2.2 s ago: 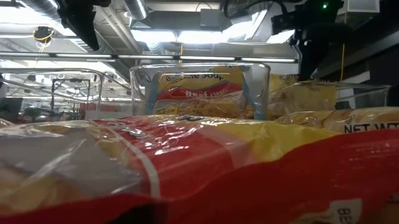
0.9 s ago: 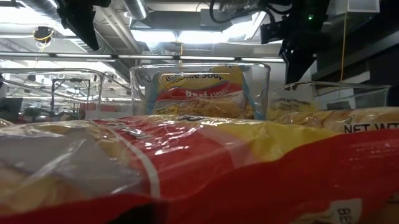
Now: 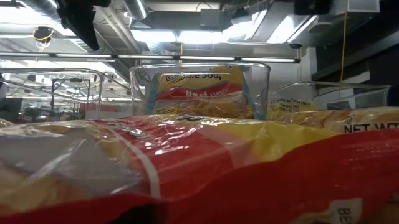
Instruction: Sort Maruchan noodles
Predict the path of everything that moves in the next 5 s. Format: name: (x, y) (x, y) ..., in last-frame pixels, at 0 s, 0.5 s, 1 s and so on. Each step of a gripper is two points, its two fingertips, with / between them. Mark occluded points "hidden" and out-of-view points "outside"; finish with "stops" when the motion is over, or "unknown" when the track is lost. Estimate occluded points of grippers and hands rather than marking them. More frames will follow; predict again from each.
red and yellow ramen packet: (193, 175) (193, 175) (184, 172) (166, 172) (157, 174) stops
yellow ramen packet: (352, 154) (352, 154) (348, 151) (335, 153) (327, 158) stops
robot's left gripper: (97, 50)/(97, 50) (97, 50)/(97, 50) (96, 49)/(96, 49) (94, 49)/(94, 49) (95, 49)/(95, 49) outside outside outside outside outside outside

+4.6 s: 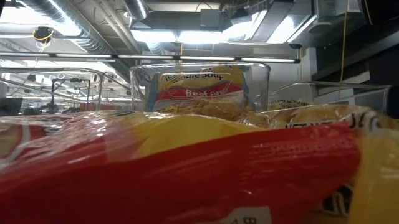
yellow ramen packet: (325, 160) (325, 160) (325, 160) (325, 160) (325, 160) (328, 161) (324, 119) (318, 66) (312, 12) (300, 9) (288, 5)
robot's left gripper: outside (290, 19)/outside (283, 40)/(295, 15) (281, 104)/(296, 96) (275, 102)/(291, 91) (280, 132)/(298, 129) (298, 134)/(302, 134) (323, 81)/(324, 81) outside outside outside
robot's right gripper: outside outside outside outside outside outside outside outside outside (343, 12)/(354, 26) outside/(337, 13)

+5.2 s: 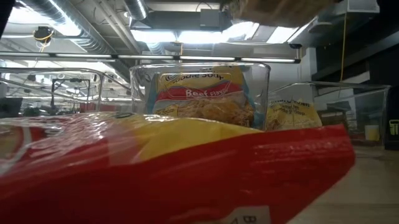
yellow ramen packet: (284, 3) hidden hidden hidden hidden hidden (310, 52) (312, 88) (306, 113) (309, 126) (310, 127)
robot's left gripper: outside outside outside outside outside outside outside (144, 1)/(144, 1) (157, 16)/(157, 16) (158, 16)/(158, 16) (157, 10)/(157, 10)
robot's right gripper: outside outside outside outside outside outside (304, 30)/(304, 30) (298, 64)/(298, 64) (286, 90)/(286, 90) (290, 80)/(287, 83) (319, 37)/(319, 46)

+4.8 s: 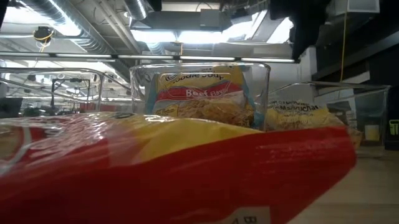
robot's left gripper: (159, 13)/(159, 13) (150, 5)/(150, 5) outside outside outside stops
robot's right gripper: (290, 53)/(289, 58) outside outside outside outside outside outside outside outside outside outside

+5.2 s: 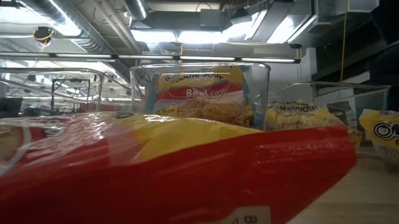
yellow ramen packet: (386, 136) (395, 131) (395, 132) (395, 132) (395, 132) (394, 132) (391, 133) (386, 135) (384, 116) (355, 11) (321, 23)

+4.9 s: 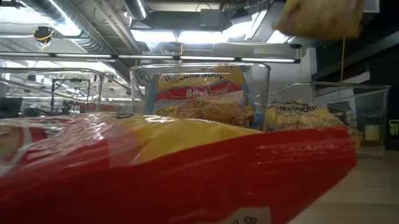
yellow ramen packet: (322, 12) (319, 65) (336, 101) (335, 109) (337, 114) stops
robot's right gripper: outside (316, 34)/(316, 34) (329, 66)/(329, 66) (332, 83)/(331, 84) (315, 28)/(312, 38) outside outside outside outside stops

